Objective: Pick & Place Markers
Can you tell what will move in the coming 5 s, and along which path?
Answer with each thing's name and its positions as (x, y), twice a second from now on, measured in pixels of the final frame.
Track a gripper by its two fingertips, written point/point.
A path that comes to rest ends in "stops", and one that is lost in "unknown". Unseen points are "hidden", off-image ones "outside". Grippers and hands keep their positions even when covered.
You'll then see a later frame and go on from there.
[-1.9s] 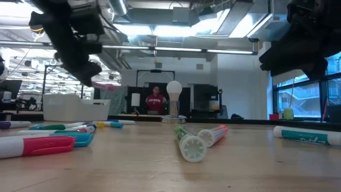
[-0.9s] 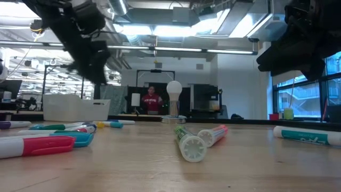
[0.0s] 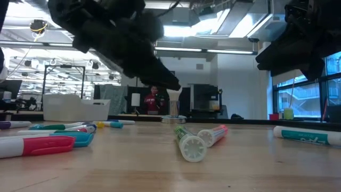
lime green marker: (188, 142) (186, 141) (185, 139) (156, 130) (120, 96) (88, 84) hidden hidden hidden hidden hidden
robot's left gripper: (180, 85)/(176, 81) (198, 90)/(178, 90) (186, 137)/(169, 142) (155, 142)/(148, 143) (120, 89)/(117, 90) (76, 84)/(77, 86) (72, 90)/(75, 93) (115, 88)/(118, 87) (174, 89)/(177, 87) (210, 89)/(211, 89) (213, 96)/(223, 90)

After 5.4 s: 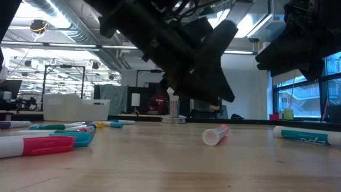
orange marker: (216, 135) (215, 135) (215, 135) (216, 135) (217, 135) (206, 134) (186, 124) (122, 80) (85, 84) hidden hidden
robot's left gripper: (220, 101)/(232, 97) (205, 121)/(218, 119) (196, 134)/(206, 135) (202, 128)/(207, 128) (219, 108)/(235, 106) (226, 145)/(240, 150) (200, 138)/(202, 140) (133, 82)/(134, 84) (92, 91)/(95, 92) (103, 98)/(107, 98) (165, 75)/(166, 71)
robot's right gripper: (256, 60)/(258, 67) (257, 61)/(258, 68) (257, 61)/(258, 68) (257, 61)/(258, 68) (257, 62)/(259, 68) (257, 61)/(258, 68) (257, 61)/(258, 68) (257, 62)/(259, 68) (257, 62)/(258, 68) (257, 62)/(258, 68) (252, 55)/(255, 60)

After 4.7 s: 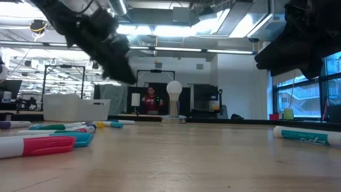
teal Expo marker: (311, 137) (311, 137) (311, 137) (308, 137) (255, 133) (176, 108) (124, 74) (105, 63) (89, 73) hidden hidden
robot's left gripper: (135, 83)/(139, 80) (198, 84)/(198, 82) (283, 91)/(282, 90) (289, 136)/(288, 138) (241, 148)/(242, 148) (150, 106)/(150, 107) (109, 77)/(111, 77) (95, 66)/(97, 67) (80, 75)/(83, 76) (66, 89)/(70, 91) (75, 93)/(79, 95)
robot's right gripper: (256, 61)/(257, 67) (250, 41)/(253, 46) (251, 39)/(253, 45) (251, 40)/(253, 46) (252, 49)/(254, 54) (253, 63)/(255, 68) (251, 60)/(253, 65) stops

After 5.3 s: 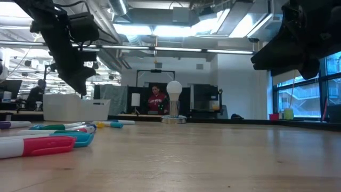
white marker with dark blue cap: (120, 123) (120, 123) (120, 123) (120, 123) (111, 98) (103, 73) (43, 61) hidden hidden hidden hidden
robot's left gripper: (82, 93)/(86, 95) (111, 90)/(114, 90) (111, 103)/(114, 103) (117, 114)/(120, 115) (117, 124)/(117, 124) (112, 78)/(113, 78) outside outside outside outside outside

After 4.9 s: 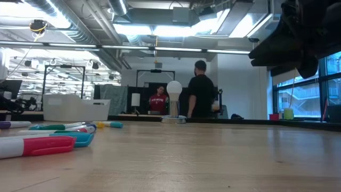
white marker with purple cap: (12, 125) (12, 125) (12, 125) (12, 125) (12, 125) (12, 125) (9, 125) (4, 125) hidden hidden hidden
robot's left gripper: outside outside (25, 66)/(26, 65) (2, 84)/(6, 88) (4, 107)/(8, 113) outside/(2, 124) (13, 110)/(23, 113) (17, 128)/(22, 132) (13, 118)/(13, 118) outside outside
robot's right gripper: (249, 57)/(252, 63) (244, 61)/(247, 67) (244, 64)/(247, 70) (246, 66)/(248, 72) (246, 66)/(248, 72) (247, 67)/(249, 73) (247, 67)/(249, 74) (247, 67)/(249, 74) (245, 82)/(248, 87) (241, 87)/(244, 92) (242, 87)/(245, 93)

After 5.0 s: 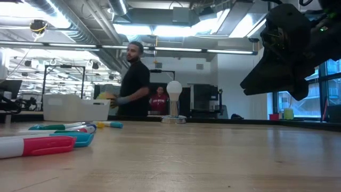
white marker with light blue cap: (109, 124) (109, 124) (109, 124) (108, 124) (119, 118) (111, 89) (33, 66) (7, 22) (1, 62) (1, 18) hidden
robot's left gripper: outside (97, 74)/(98, 76) (134, 109)/(131, 110) (116, 123)/(109, 126) (119, 123)/(118, 124) (120, 88)/(120, 89) (8, 80)/(3, 79) outside outside outside outside
robot's right gripper: (242, 87)/(245, 93) (236, 88)/(239, 93) (236, 91)/(239, 96) (236, 91)/(238, 96) (233, 91)/(236, 96) (235, 93)/(238, 98) (238, 93)/(241, 98) (232, 87)/(235, 92) (232, 88)/(235, 93) (216, 85)/(221, 90) (217, 94)/(222, 98)

